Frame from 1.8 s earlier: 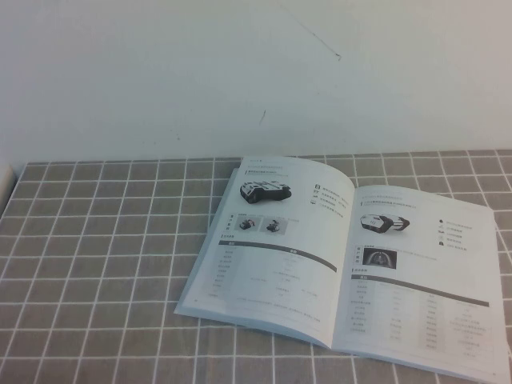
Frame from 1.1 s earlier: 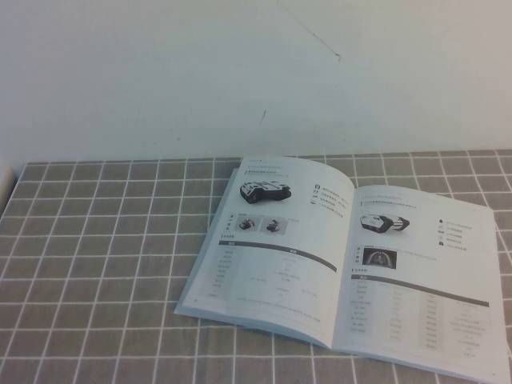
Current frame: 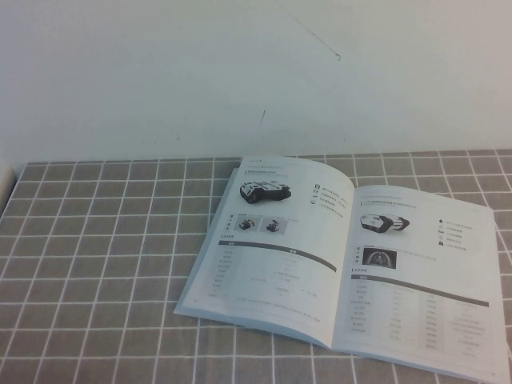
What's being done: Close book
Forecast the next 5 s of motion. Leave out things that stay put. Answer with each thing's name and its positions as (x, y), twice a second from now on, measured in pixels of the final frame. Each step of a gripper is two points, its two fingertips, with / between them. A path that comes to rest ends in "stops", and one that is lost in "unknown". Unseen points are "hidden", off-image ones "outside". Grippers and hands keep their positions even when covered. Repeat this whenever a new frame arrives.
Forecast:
left gripper: outside outside outside outside (83, 240)/(85, 256) (151, 229)/(150, 245) (204, 211)/(201, 224) (223, 218)/(219, 230) (225, 223)/(220, 235) (226, 225)/(221, 237) (229, 222)/(224, 235)
right gripper: outside outside outside outside outside (458, 267)/(462, 282) (440, 296)/(446, 310) stops

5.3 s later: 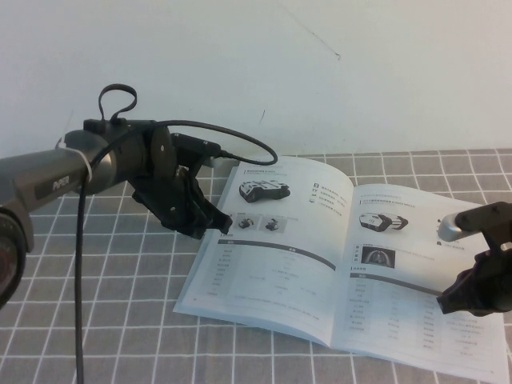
white softcover book: (342, 267) (342, 266) (382, 263) (409, 258) (413, 267) (417, 276) (420, 282) stops
left gripper: (231, 220)/(226, 234) (238, 224)/(233, 237) (294, 230)/(290, 243) (361, 171)/(356, 185) (362, 112)/(356, 127) (364, 52)/(355, 68) (319, 12)/(310, 27) (203, 3)/(198, 12) (116, 72)/(121, 140) (82, 240)/(88, 346) (95, 275)/(102, 380)
right gripper: (438, 298)/(443, 312) (438, 298)/(443, 313) (438, 298)/(443, 313) (438, 302)/(444, 315) (449, 267)/(459, 287) (459, 233)/(474, 259) (457, 233)/(473, 260) (436, 285)/(446, 303) (479, 186)/(497, 230) outside outside

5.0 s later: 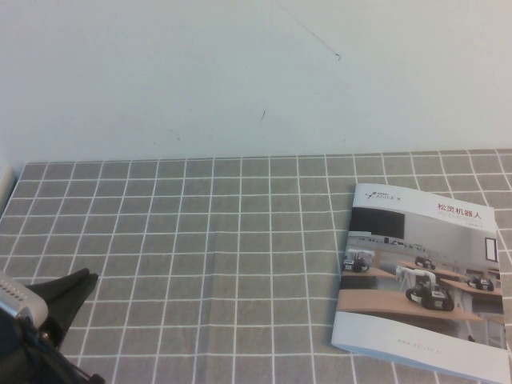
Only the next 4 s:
left gripper: (95, 275)/(102, 380) (95, 274)/(102, 378) (68, 287)/(71, 382) (27, 304)/(24, 382) outside outside outside outside outside

